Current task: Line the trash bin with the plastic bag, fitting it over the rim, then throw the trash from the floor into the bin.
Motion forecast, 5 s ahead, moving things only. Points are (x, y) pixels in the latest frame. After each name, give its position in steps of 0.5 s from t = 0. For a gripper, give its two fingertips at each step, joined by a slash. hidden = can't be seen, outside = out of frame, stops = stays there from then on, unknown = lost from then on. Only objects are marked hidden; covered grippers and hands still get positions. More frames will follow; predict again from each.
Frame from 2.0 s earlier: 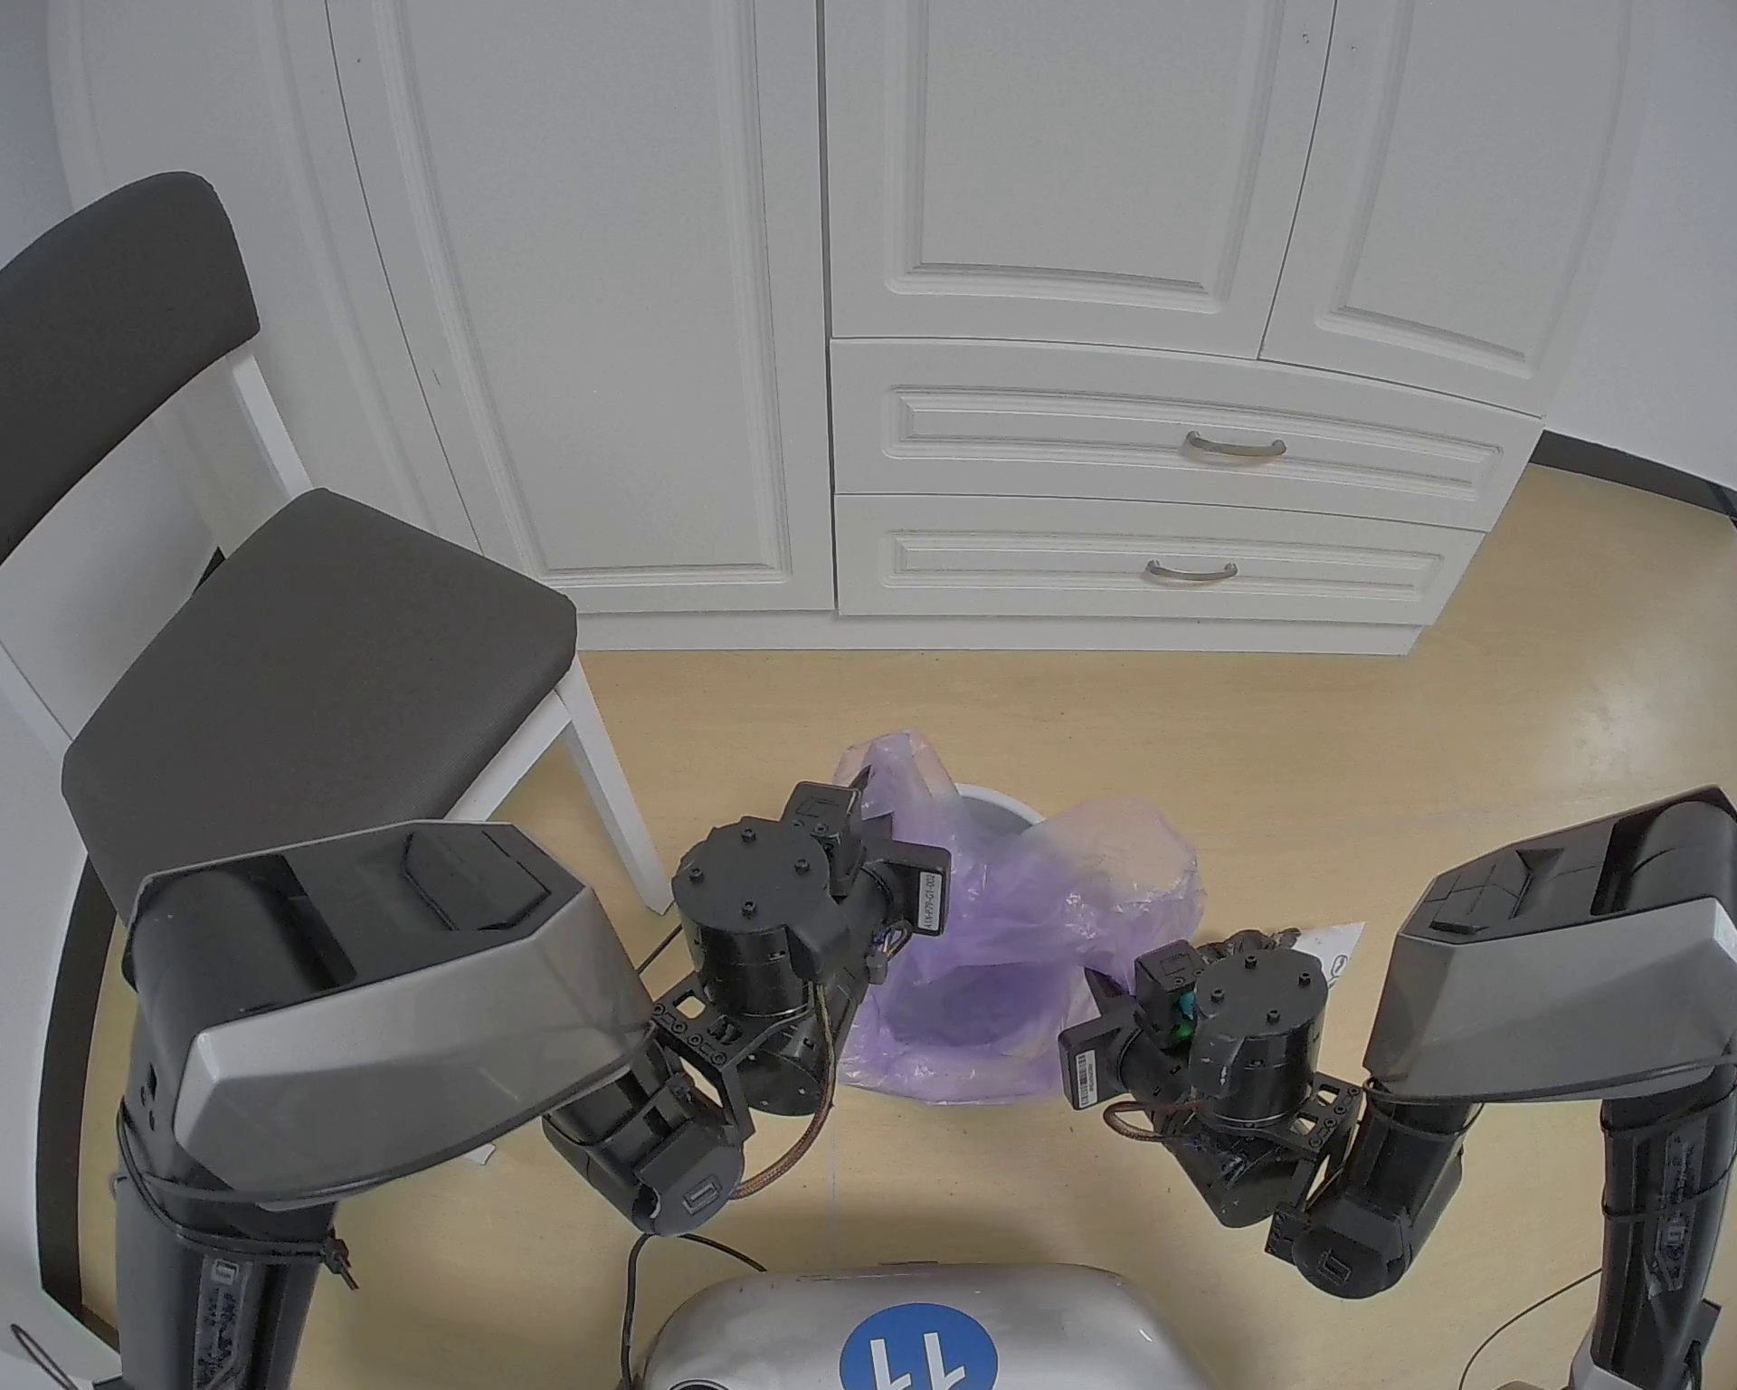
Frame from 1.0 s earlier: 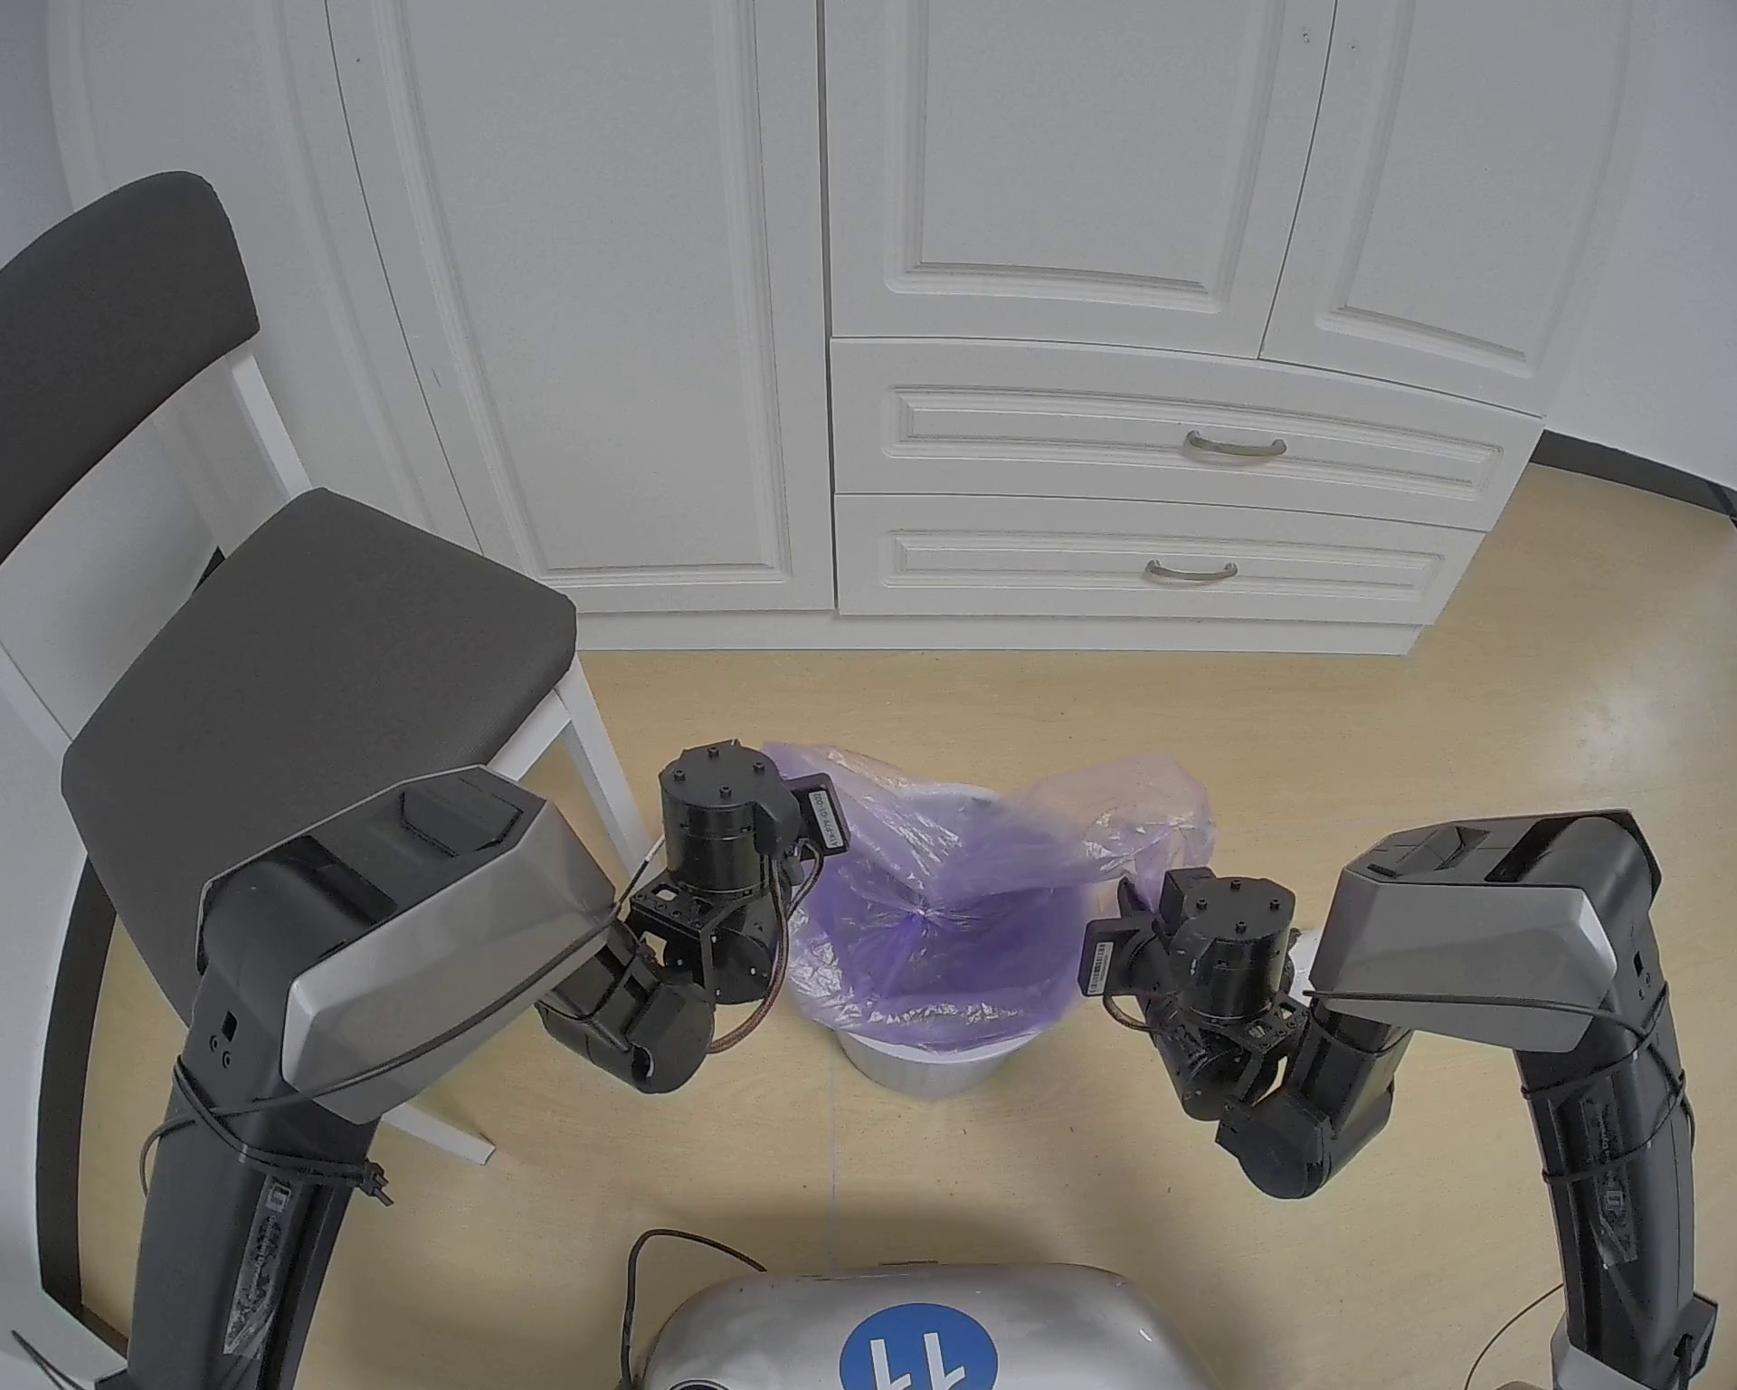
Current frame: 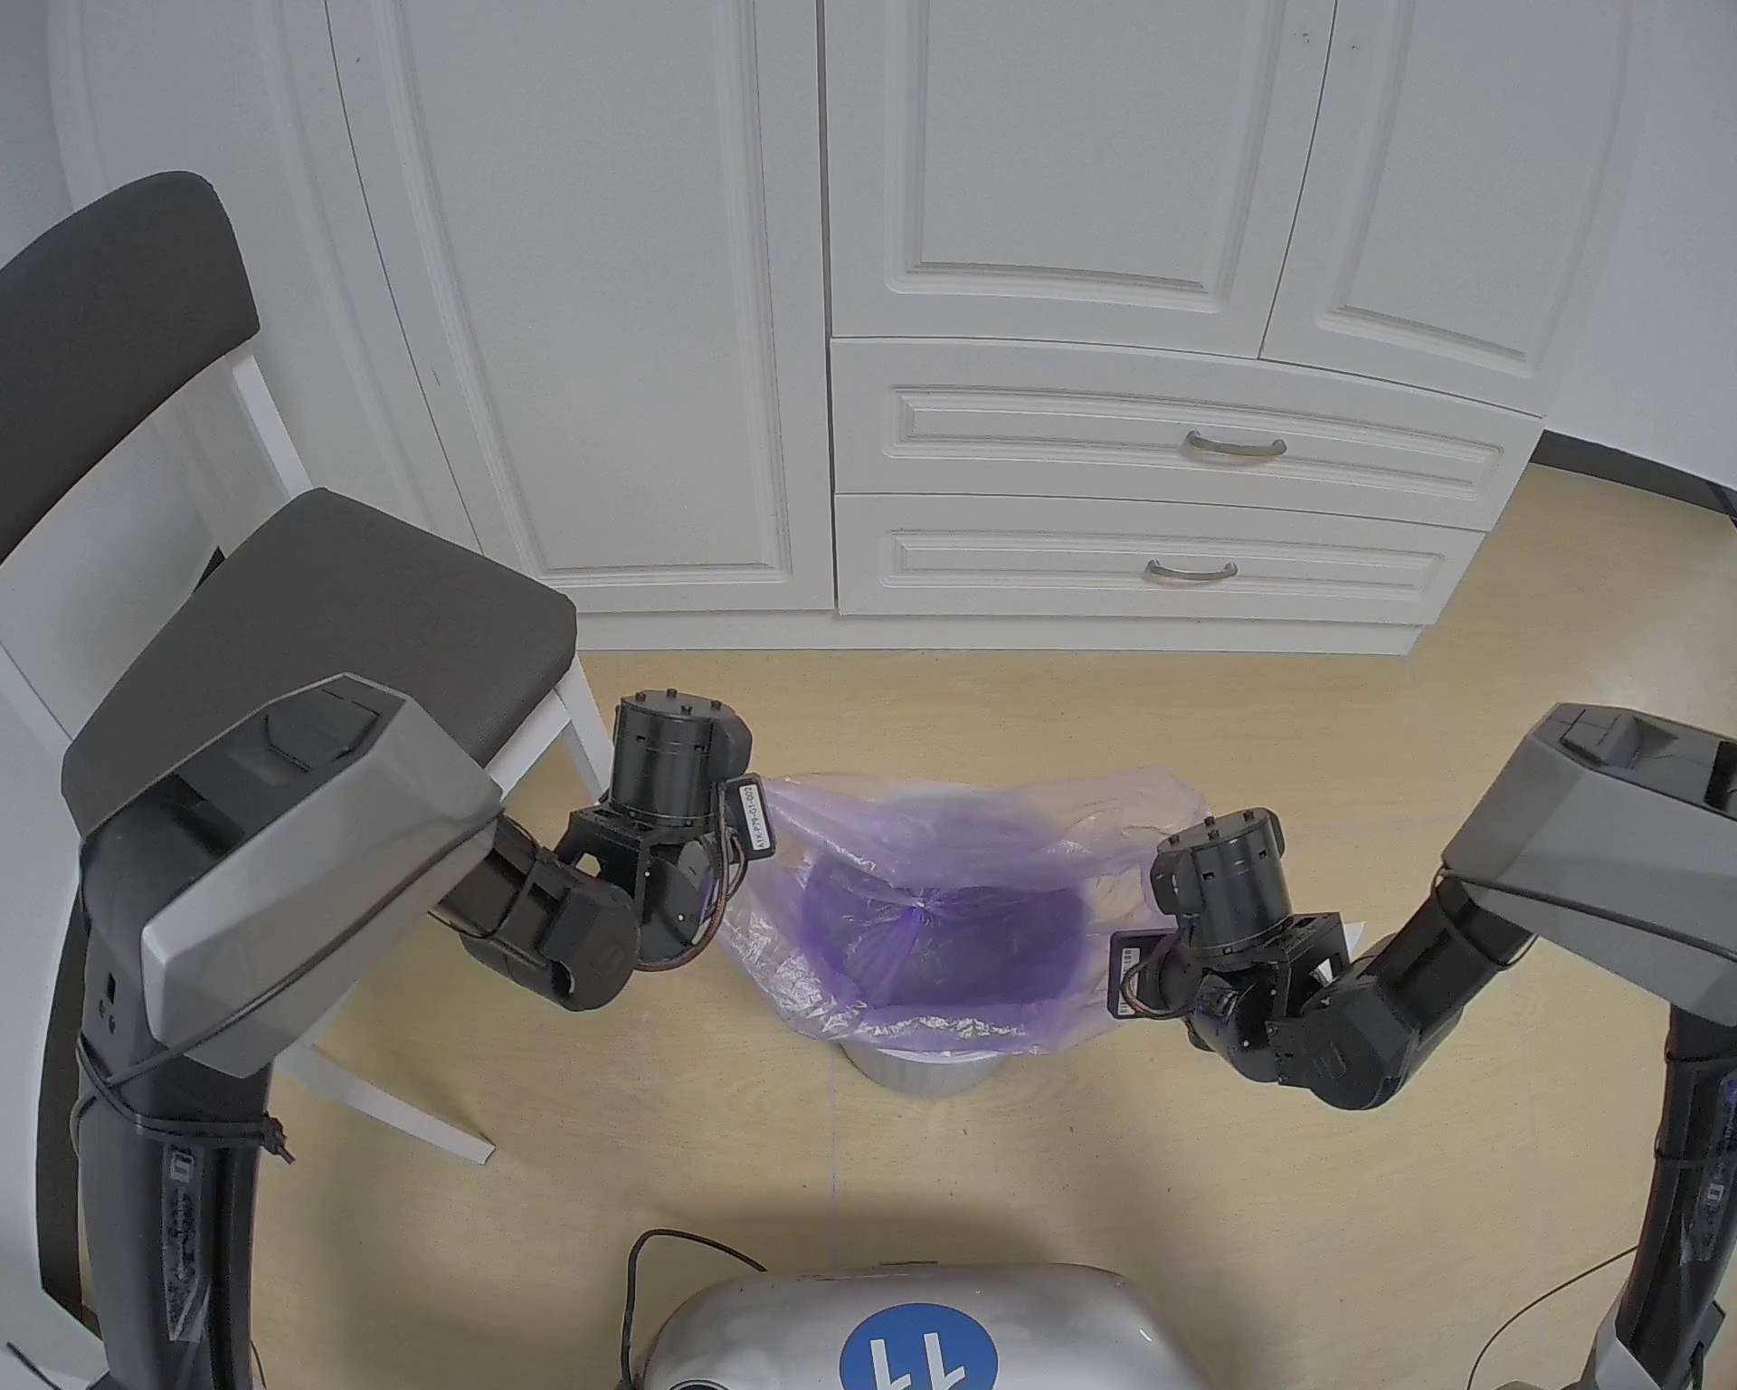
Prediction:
purple plastic bag: (955, 909) (953, 937) (951, 947) (949, 958) (947, 969) (944, 979) (941, 990) (939, 1000) (936, 998) (925, 982) (915, 970)
robot's left gripper: (698, 797)/(705, 795) (644, 831)/(652, 831) (644, 860)/(652, 861) (655, 876)/(663, 877) (701, 851)/(709, 851) (691, 835)/(698, 835) (690, 805)/(698, 805) (692, 792)/(700, 792) (694, 798)/(702, 798) (674, 795)/(681, 794) (677, 784)/(684, 784)
robot's right gripper: (1157, 941)/(1164, 941) (1232, 996)/(1239, 993) (1263, 1046)/(1269, 1042) (1255, 1072)/(1261, 1068) (1163, 1064)/(1169, 1061) (1150, 1113)/(1164, 1105) (1128, 1164)/(1238, 1071) (1088, 1174)/(1197, 1066) (1072, 1230)/(1149, 1134) (1172, 1195)/(1223, 1098) (1117, 1086)/(1223, 995)

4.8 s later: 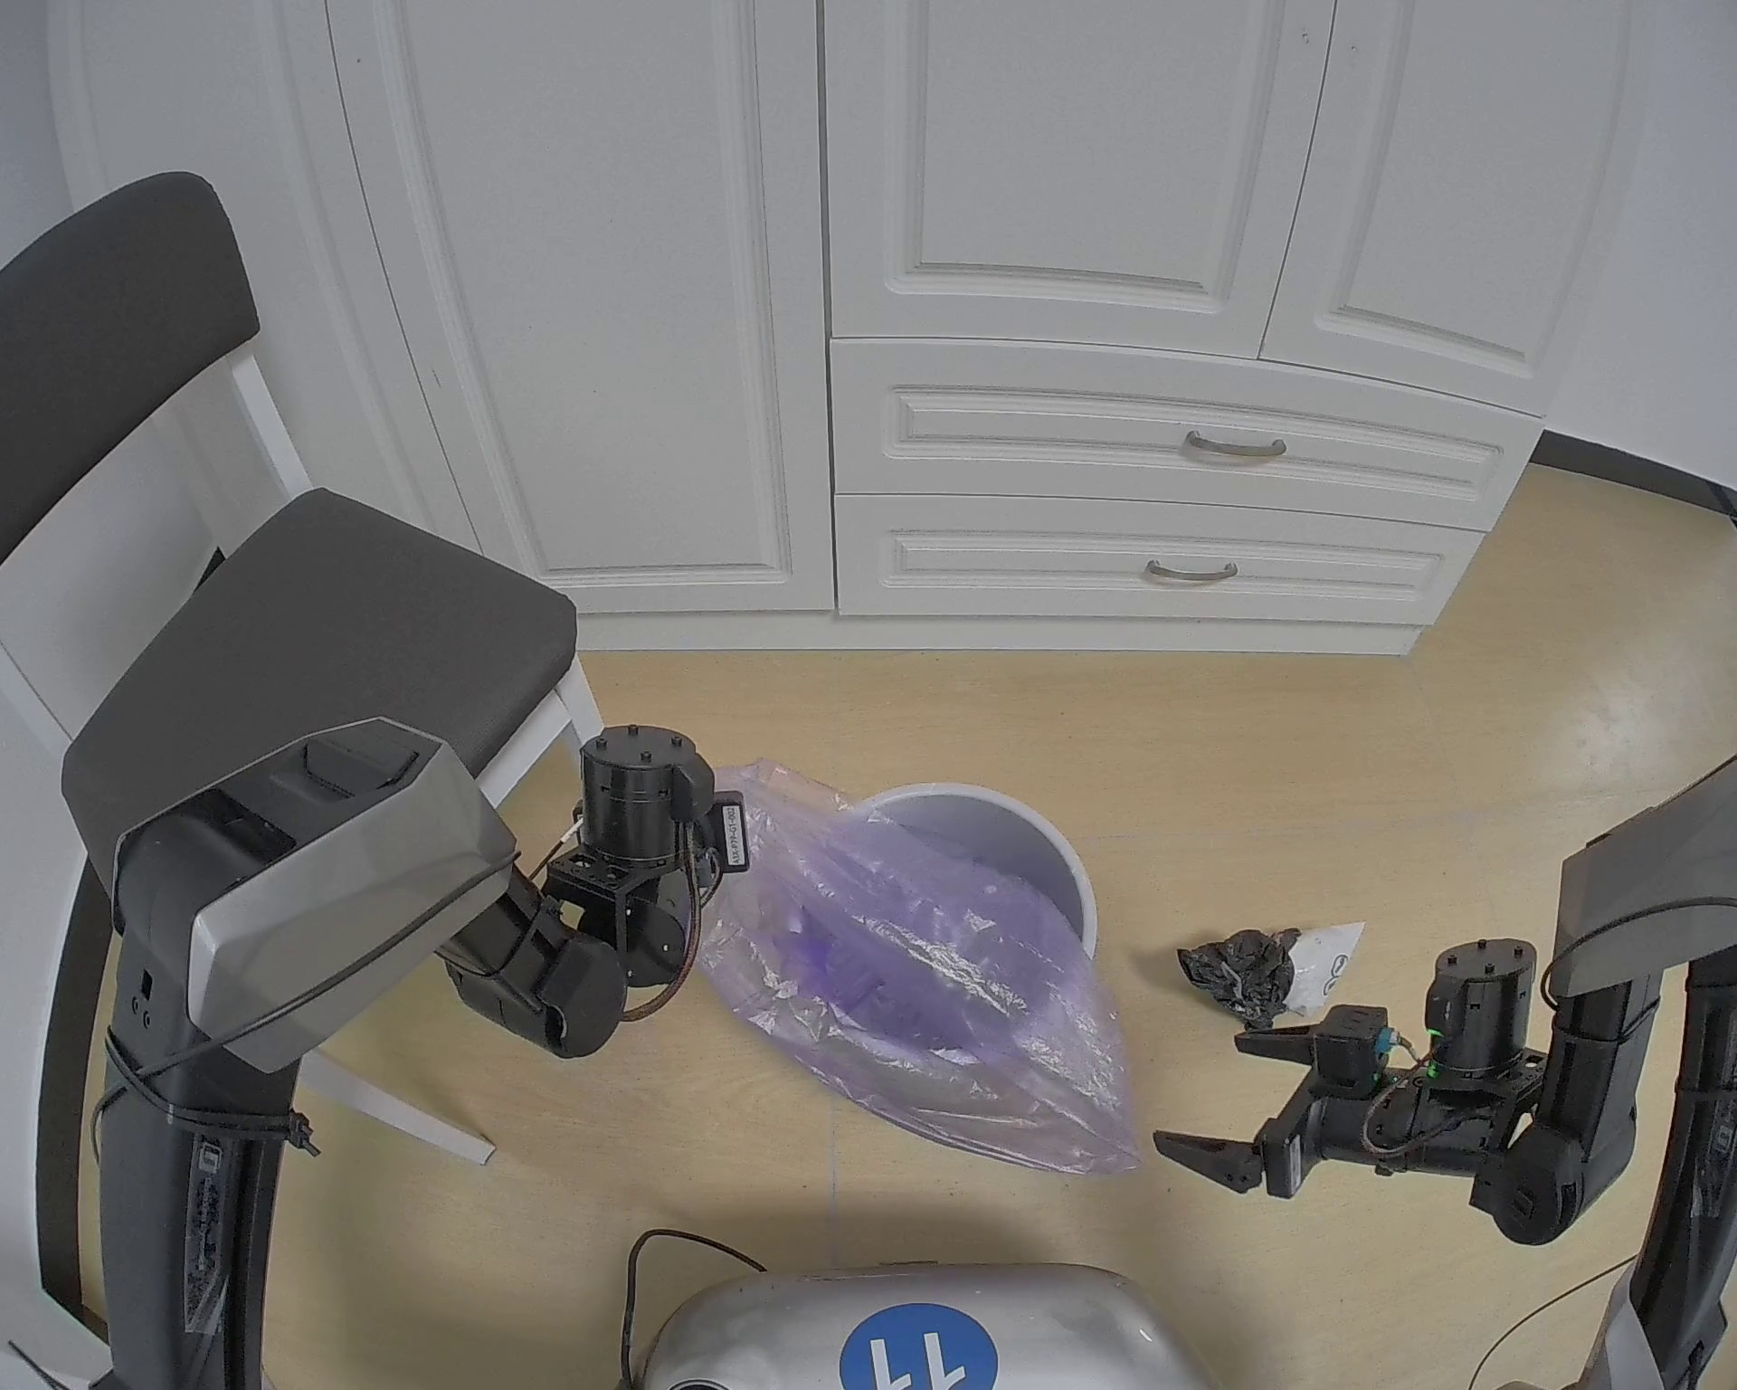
purple plastic bag: (917, 972) (912, 966) (908, 973) (908, 976) (914, 946) (922, 901) (930, 898) (935, 908) (935, 911) (937, 906) (934, 896)
robot's left gripper: (675, 787)/(682, 787) (677, 785)/(684, 785) (615, 792)/(743, 786) (613, 796)/(743, 792) (611, 791)/(742, 785) (610, 781)/(740, 772) (619, 778)/(751, 769) (617, 781)/(750, 775) (606, 808)/(739, 811) (609, 816)/(736, 815) (598, 803)/(717, 790)
robot's right gripper: (1163, 1144)/(1240, 1051) (962, 1023)/(1093, 932) (881, 992)/(1012, 925) (939, 961)/(1053, 907) (1017, 849)/(1023, 848) (1037, 737)/(1043, 737) (1013, 736)/(1102, 738) (1025, 799)/(1149, 780) (1052, 821)/(1170, 803) (1108, 787)/(1218, 779) (1119, 771)/(1223, 777)

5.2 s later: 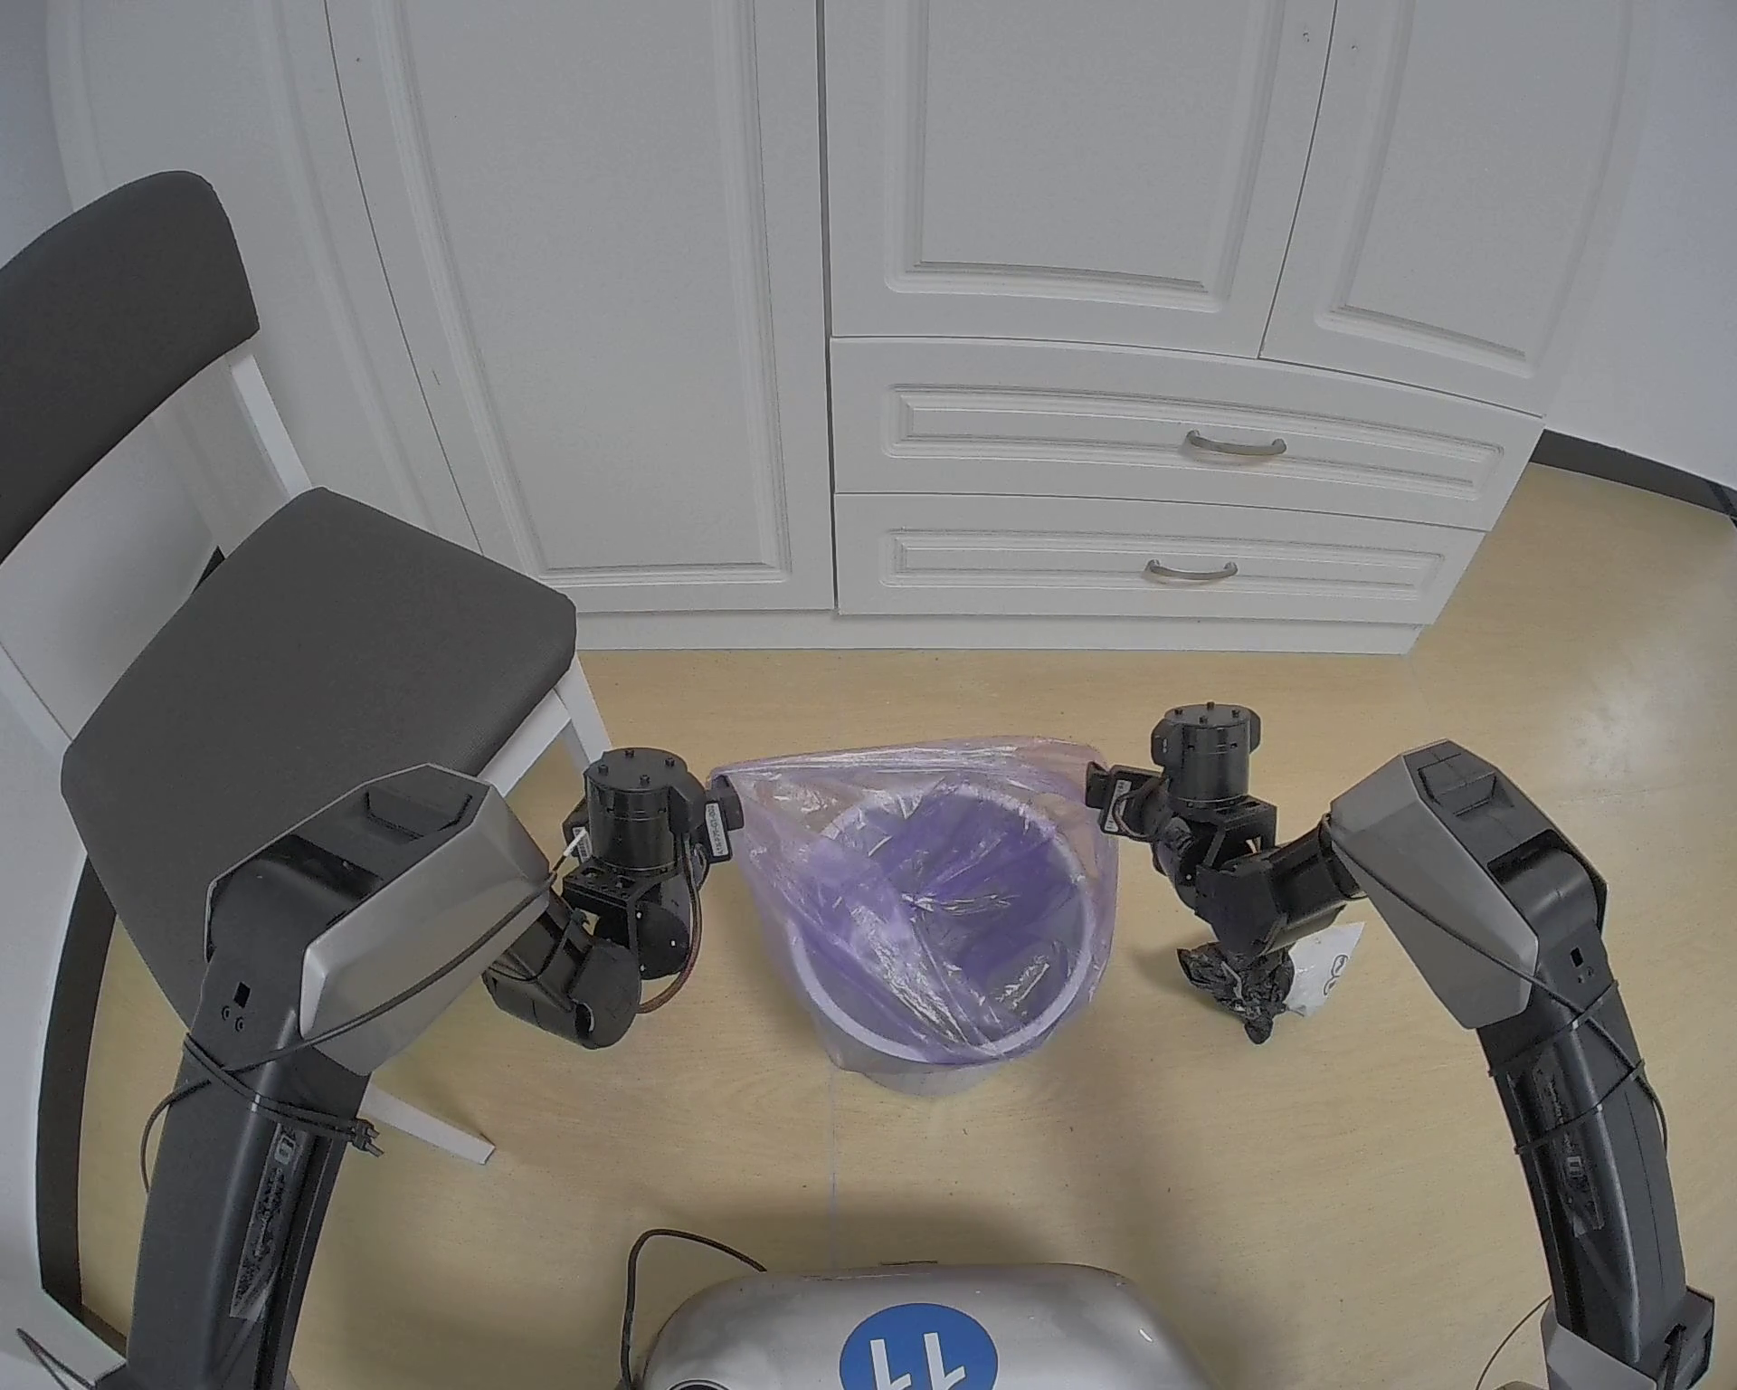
purple plastic bag: (931, 893) (931, 901) (928, 918) (926, 931) stops
robot's left gripper: (600, 798)/(715, 778) (609, 797)/(719, 770) (596, 862)/(703, 844) (598, 902)/(712, 895) (604, 884)/(726, 886) (619, 859)/(748, 863) (649, 858)/(782, 864) (712, 867)/(843, 861) (749, 847)/(878, 832) (751, 950)/(874, 946) (704, 967)/(832, 959)
robot's right gripper: (1095, 768)/(1196, 785) (1061, 780)/(1159, 802) (1062, 794)/(1160, 816) (1072, 792)/(1170, 813) (1017, 798)/(1128, 815) (899, 920)/(1021, 914) (838, 1016)/(965, 989) (1020, 903)/(1138, 863) (1102, 873)/(1212, 839) (1132, 888)/(1236, 856) (1132, 892)/(1236, 860)

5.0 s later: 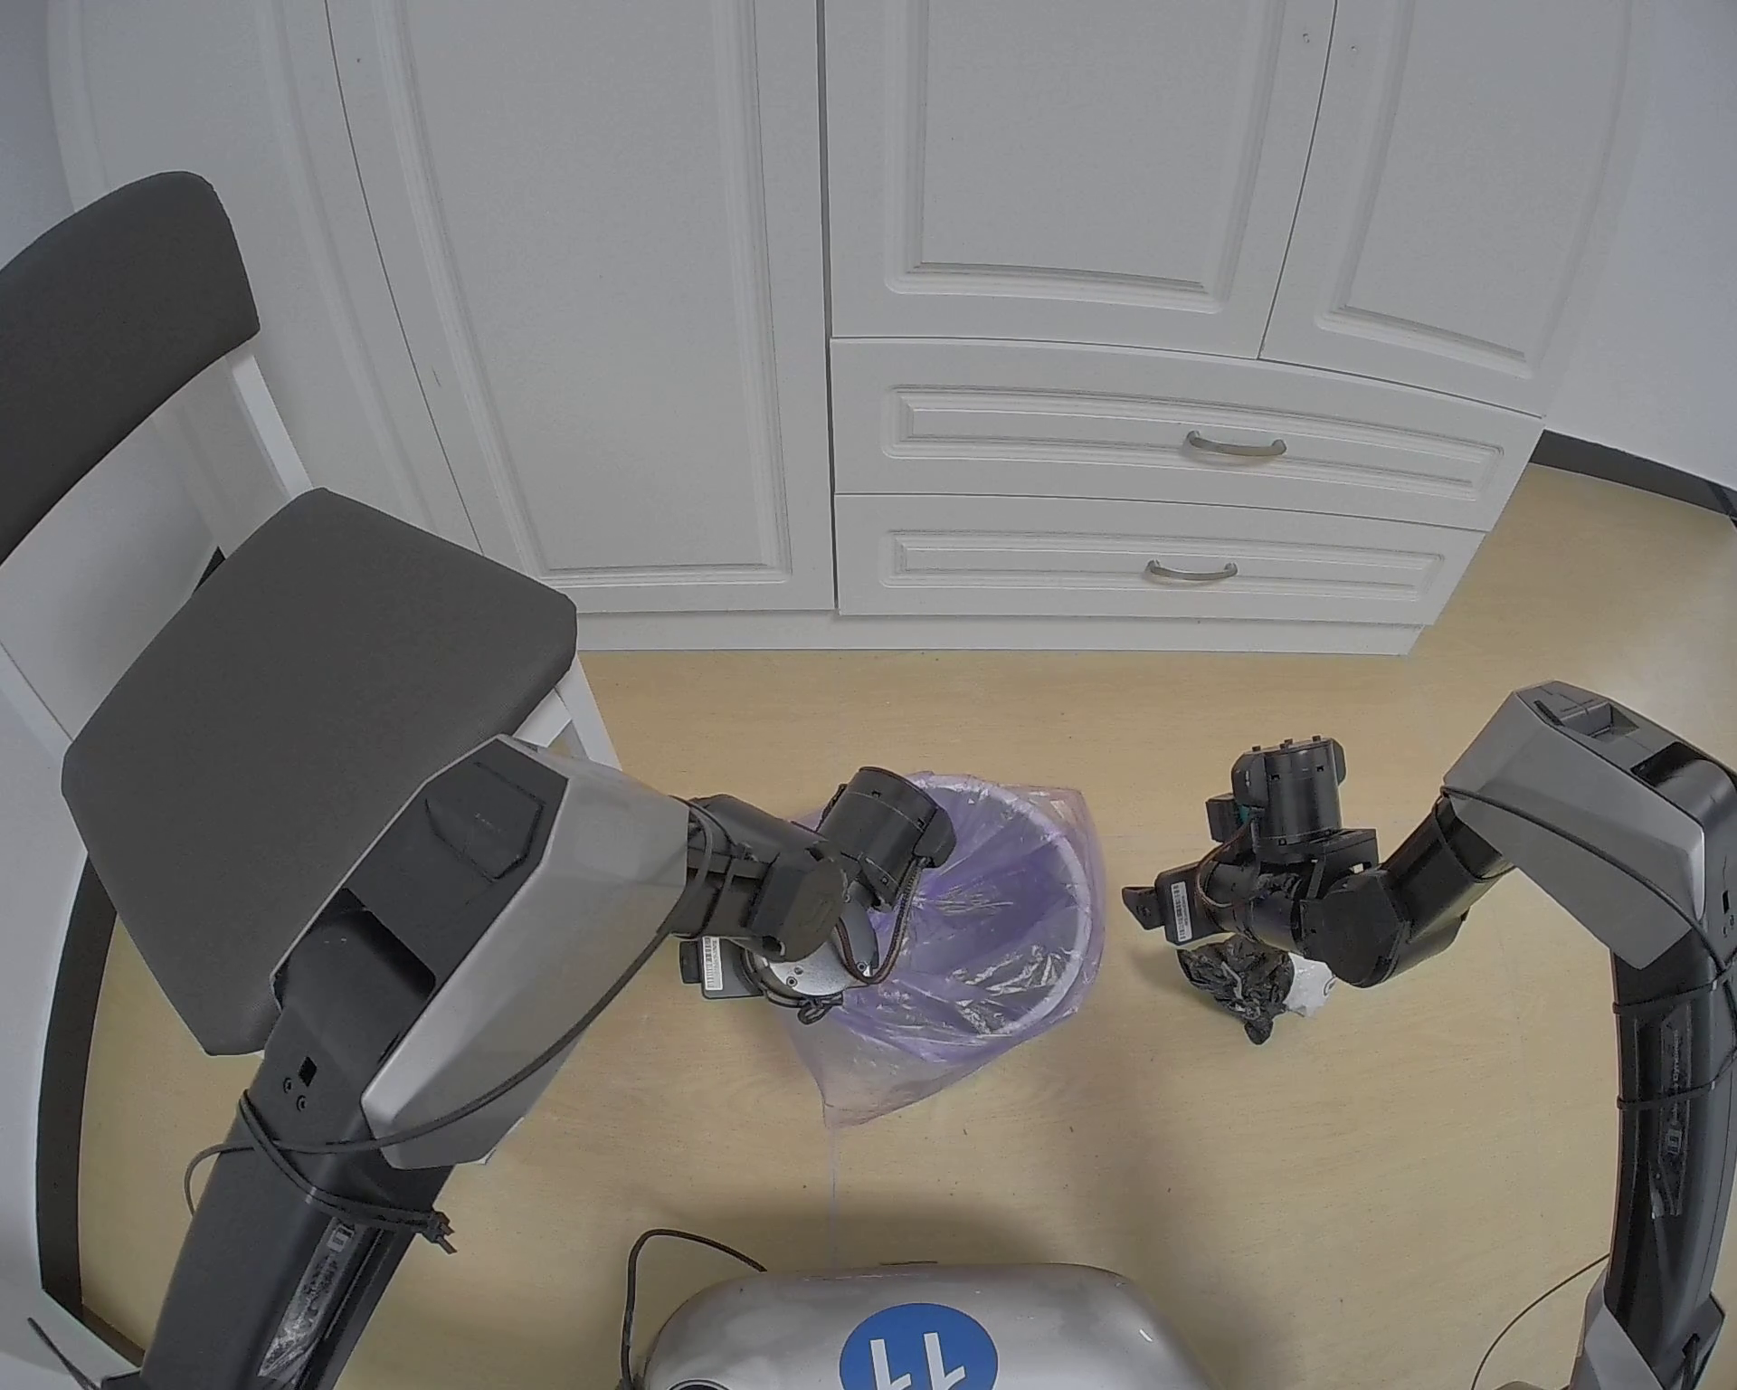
purple plastic bag: (936, 934) (923, 943) (914, 956) (916, 952) (941, 913) (951, 900) (949, 899) (947, 897) stops
white round trash bin: (942, 934) (942, 934) (942, 934) (942, 930) (955, 898) (960, 887) stops
robot's left gripper: (704, 967)/(832, 959) (693, 1001)/(827, 991) (682, 1046)/(815, 1037) (690, 1039)/(816, 1031) (700, 977)/(819, 960) (688, 942)/(801, 924) (695, 951)/(811, 936) (708, 963)/(831, 971) (716, 946)/(843, 955) (715, 905)/(848, 913) (713, 885)/(847, 892)
robot's right gripper: (1132, 892)/(1236, 860) (1131, 895)/(1235, 863) (1128, 901)/(1231, 868) (1116, 919)/(1218, 885) (1103, 927)/(1204, 894) (1103, 929)/(1203, 898) (1107, 950)/(1207, 912) (1044, 1020)/(1140, 954) (995, 1034)/(1090, 986) (1071, 976)/(1077, 974) (1125, 919)/(1129, 918)

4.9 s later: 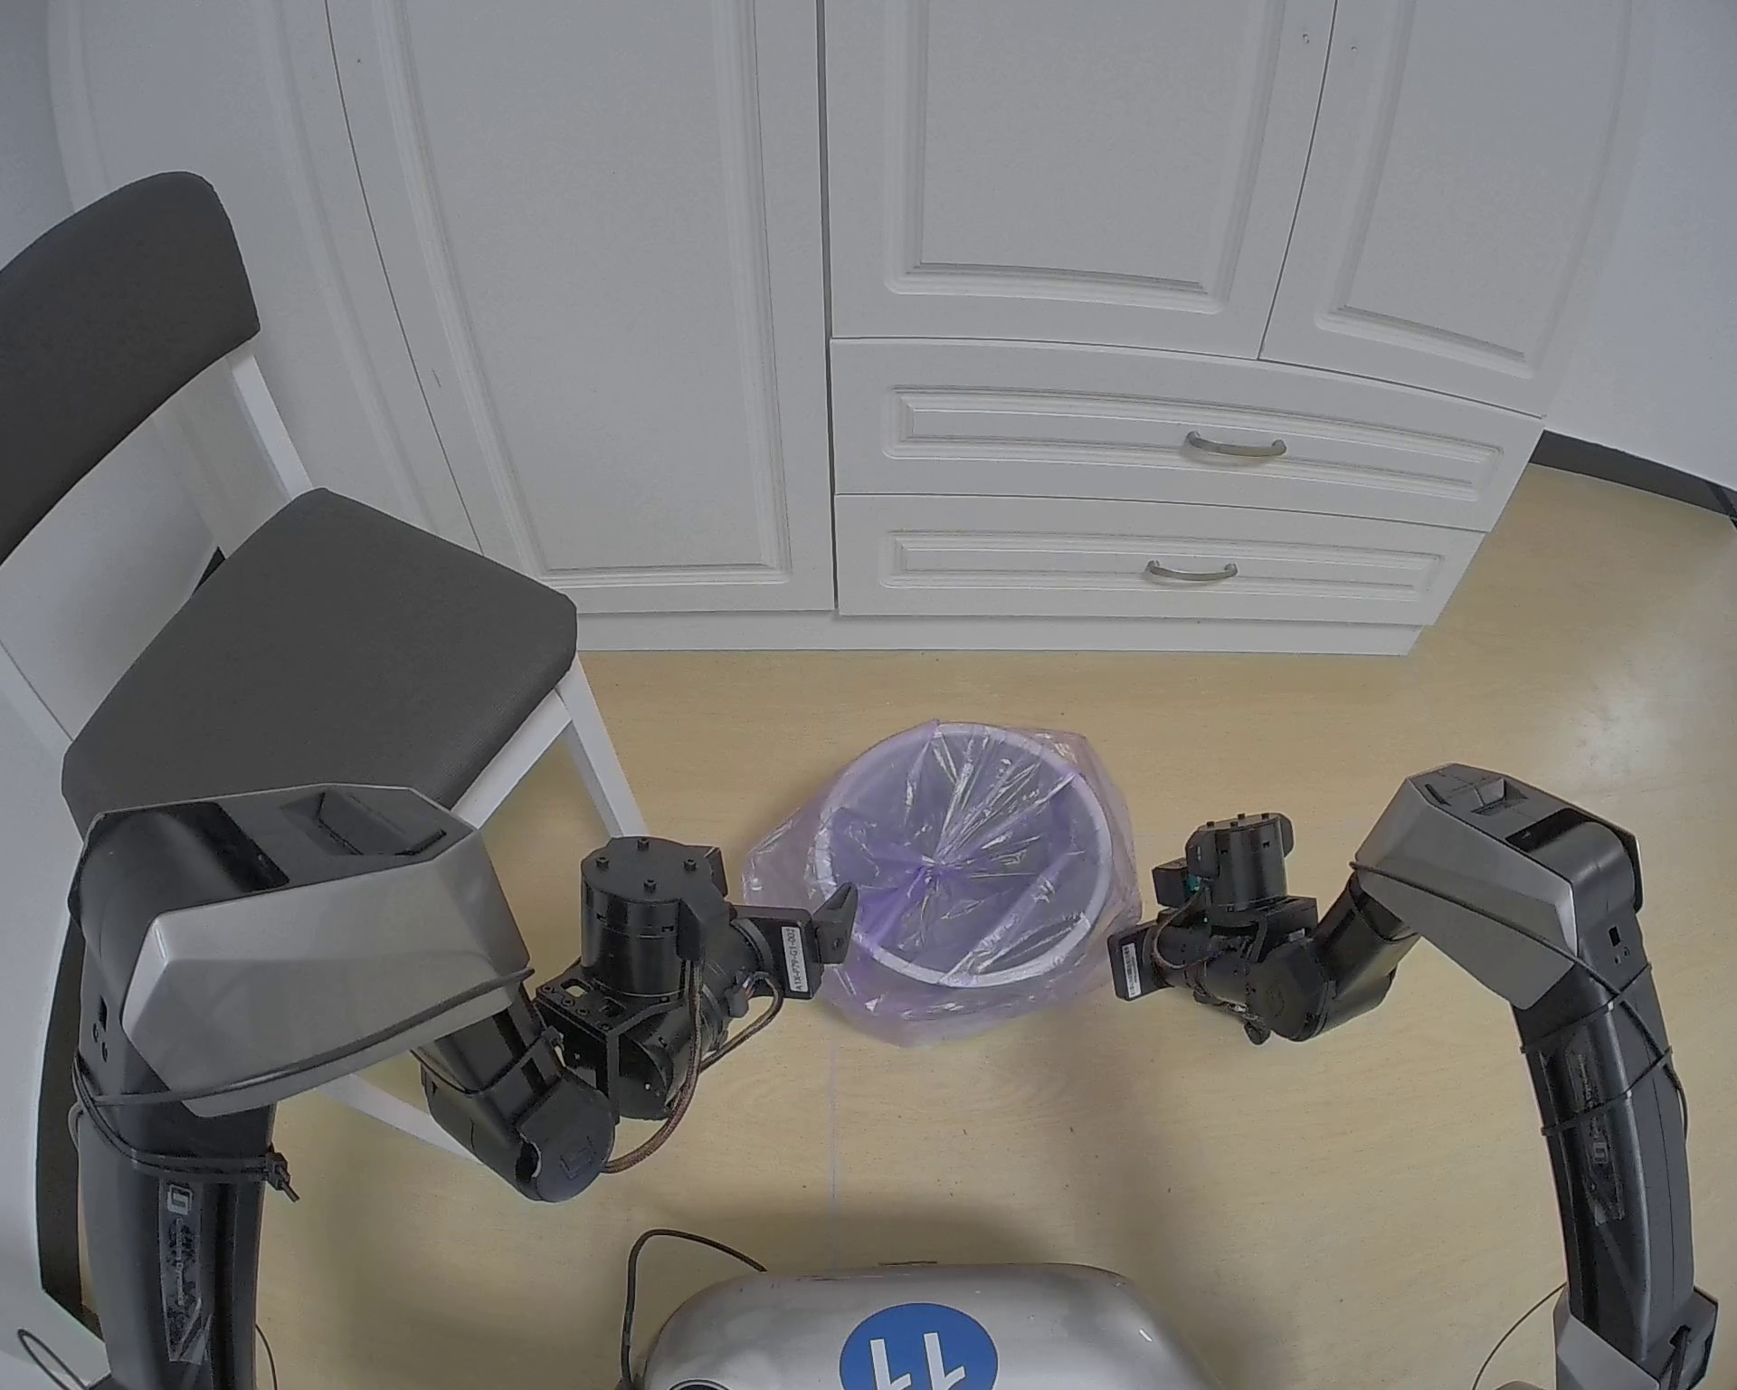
robot's right gripper: (1121, 934)/(1126, 933) (1128, 901)/(1132, 901) (1129, 922)/(1133, 922) (1137, 964)/(1142, 964) (1125, 966)/(1154, 966) (1103, 943)/(1196, 940) (1165, 918)/(1255, 908) (1195, 923)/(1282, 911) (1215, 954)/(1299, 940) (1218, 973)/(1303, 958) (1221, 1008)/(1306, 990)

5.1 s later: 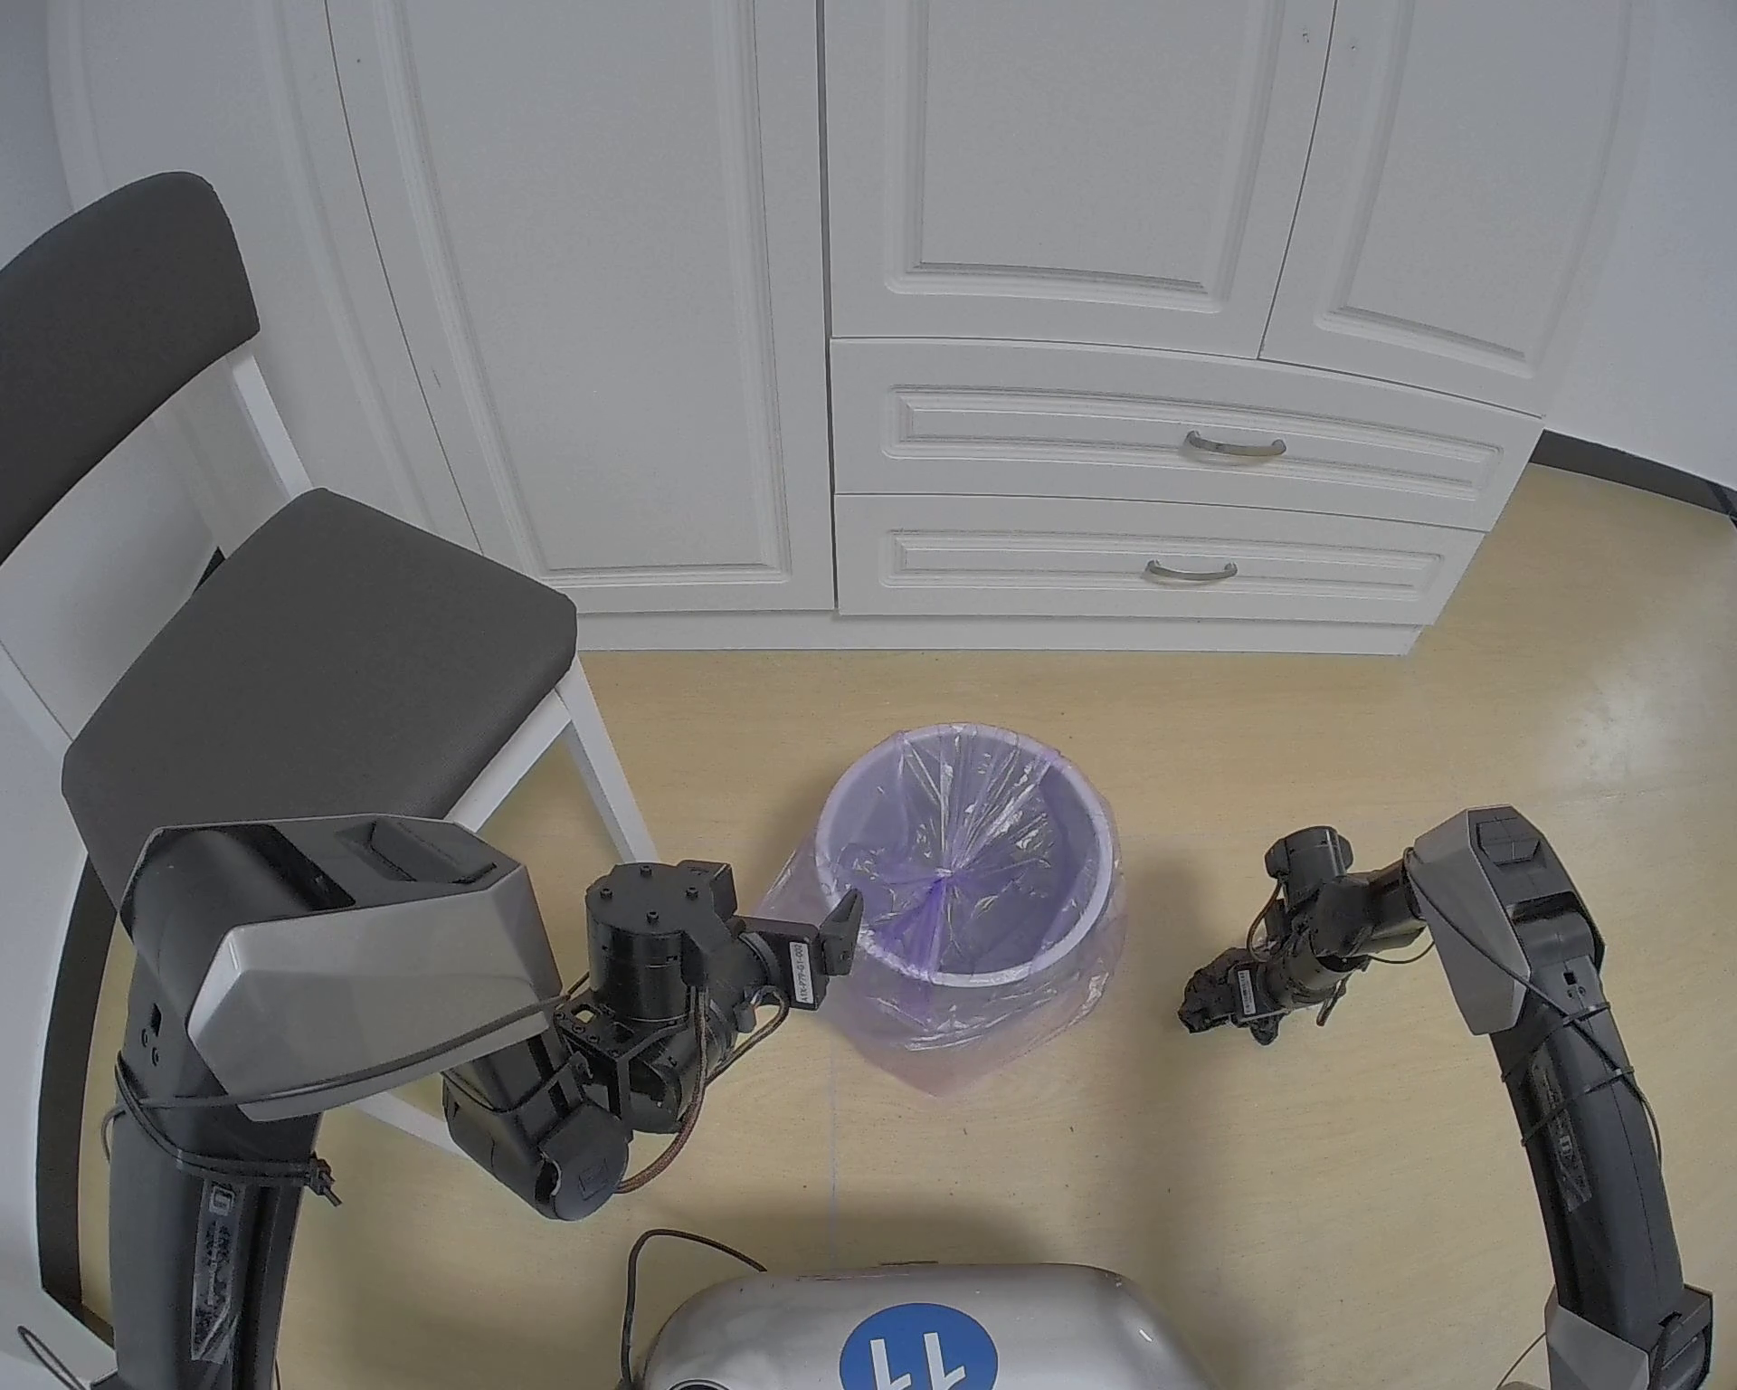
crumpled black and white wrapper: (1251, 980) (1243, 972) (1240, 969) (1252, 952) (1271, 922) (1284, 888) (1281, 860) (1288, 847) (1331, 711) (1341, 568) (1308, 497)
robot's left gripper: (720, 885)/(852, 899) (719, 888)/(851, 903) (711, 885)/(845, 904) (712, 897)/(844, 917) (705, 872)/(845, 905) (652, 746)/(818, 791) (490, 579)/(685, 632) (352, 534)/(532, 578) (317, 508)/(500, 554) (198, 443)/(390, 475) (175, 430)/(367, 456)
robot's right gripper: (1219, 1012)/(1303, 994) (1209, 998)/(1293, 982) (1209, 998)/(1293, 982) (1246, 982)/(1262, 979) (1259, 980)/(1264, 979) (1253, 902)/(1259, 902) (1251, 867)/(1256, 867) (1256, 849)/(1261, 850) (1289, 723)/(1295, 723) (1300, 561)/(1307, 561) (1311, 446)/(1318, 447)

